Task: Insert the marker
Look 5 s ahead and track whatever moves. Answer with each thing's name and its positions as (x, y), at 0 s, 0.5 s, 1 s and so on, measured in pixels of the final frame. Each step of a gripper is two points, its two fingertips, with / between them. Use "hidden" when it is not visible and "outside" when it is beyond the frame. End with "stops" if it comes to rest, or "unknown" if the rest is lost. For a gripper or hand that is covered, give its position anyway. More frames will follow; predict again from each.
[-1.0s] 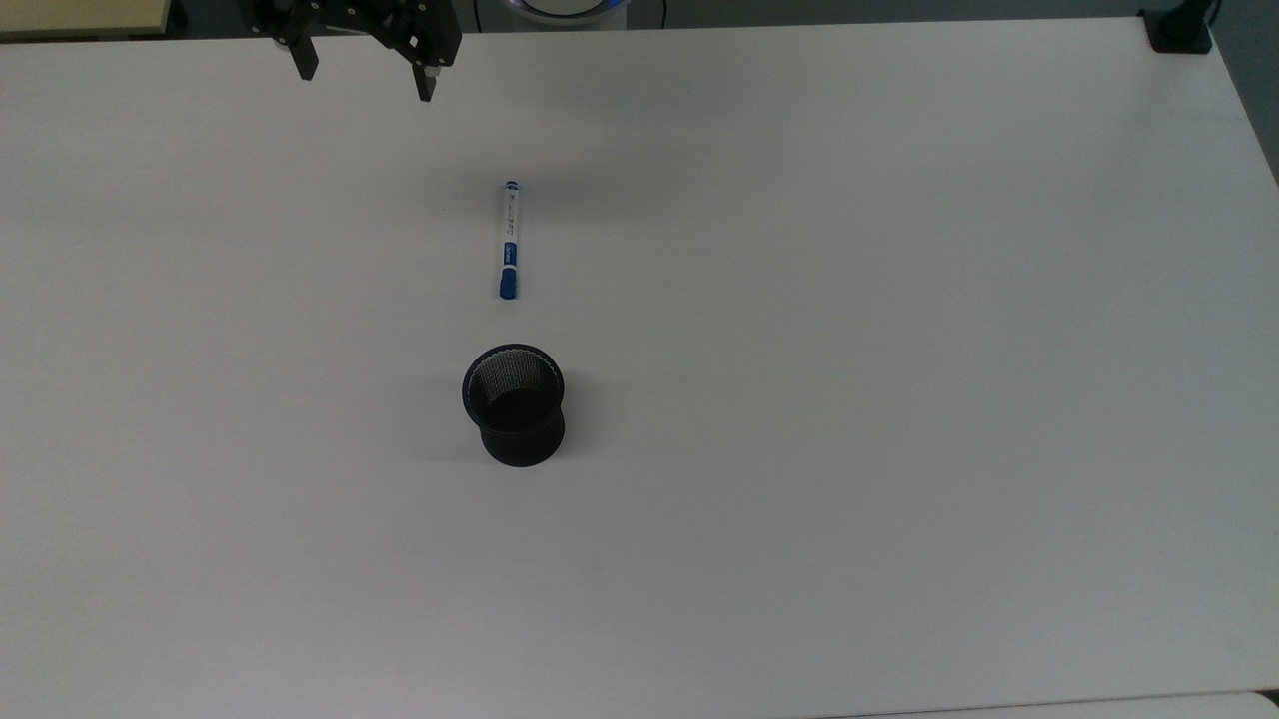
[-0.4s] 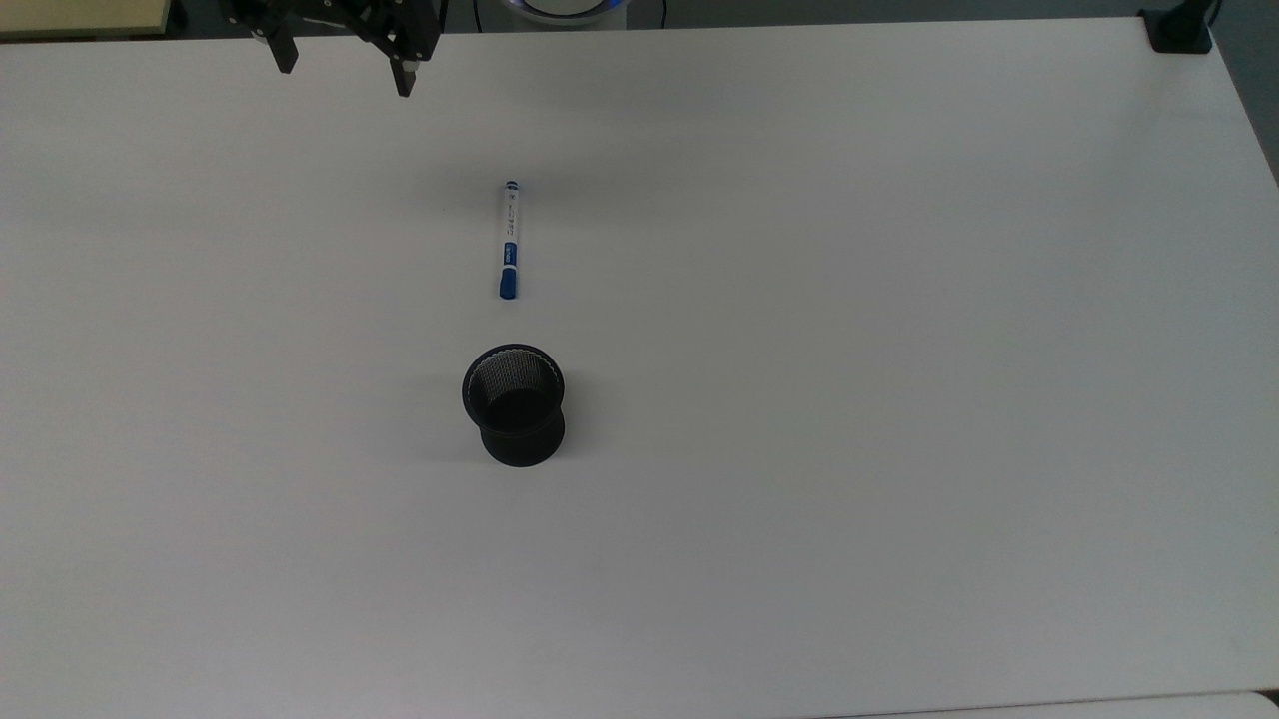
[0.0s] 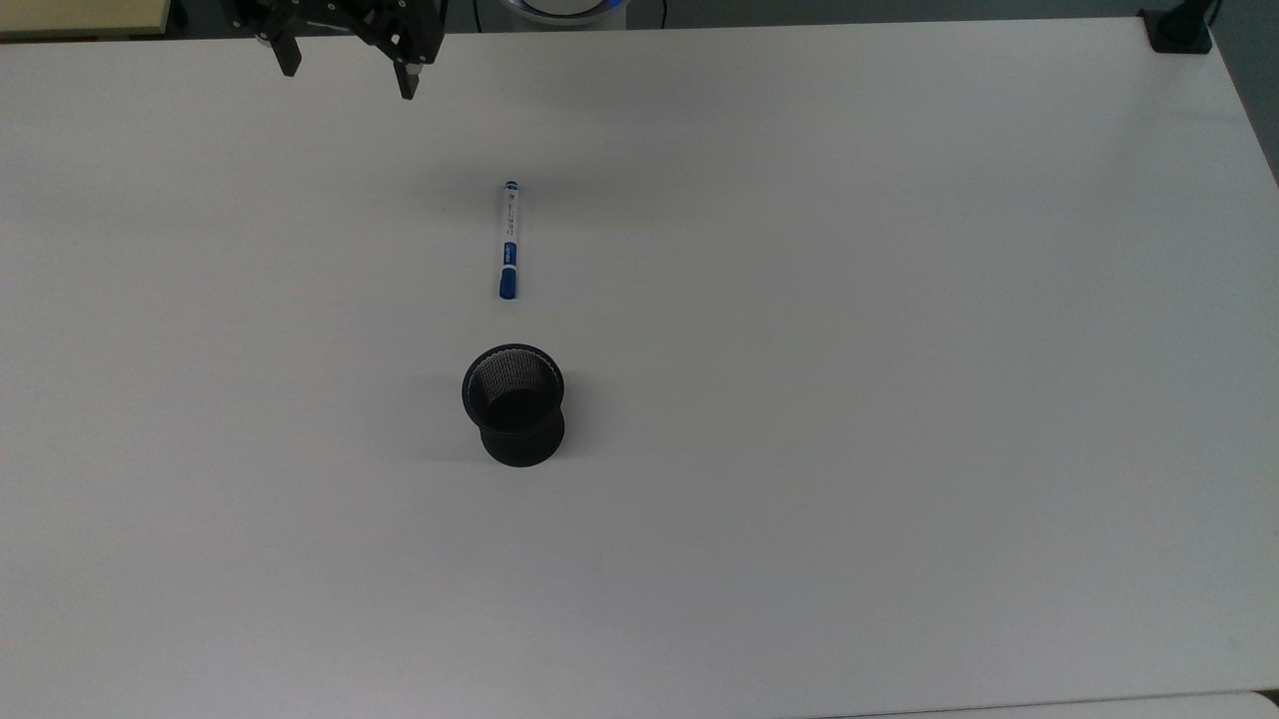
blue and white marker: (510, 240) (510, 240) (510, 240) (510, 240) (510, 240) (510, 240) (510, 240) (510, 240) (512, 240) (508, 229) (478, 200)
gripper: (303, 77)/(408, 96) (302, 77)/(406, 96) (303, 78)/(408, 97) (307, 82)/(411, 100) (317, 96)/(422, 109) (381, 131)/(483, 132) (449, 220)/(536, 216) (472, 258)/(543, 254) (509, 284)/(535, 282) (513, 283)/(527, 282) (467, 208)/(483, 207)

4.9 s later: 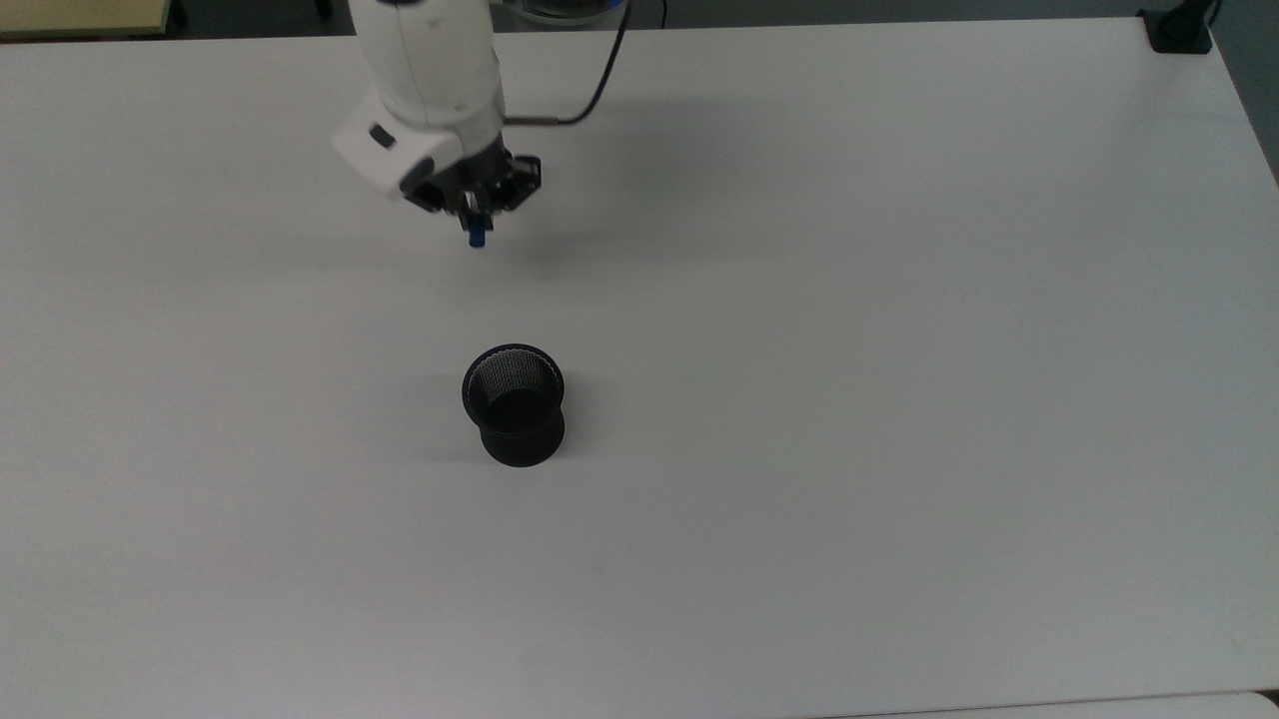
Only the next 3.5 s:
blue and white marker: (480, 192) (473, 235) (463, 337) (488, 414) (501, 425) (507, 419) stops
gripper: (472, 225)/(488, 225) (464, 219)/(482, 218) (438, 371)/(457, 374) (482, 436)/(501, 439) (488, 455)/(506, 458) (438, 424)/(503, 435) (436, 312)/(537, 329) (421, 117)/(522, 134)

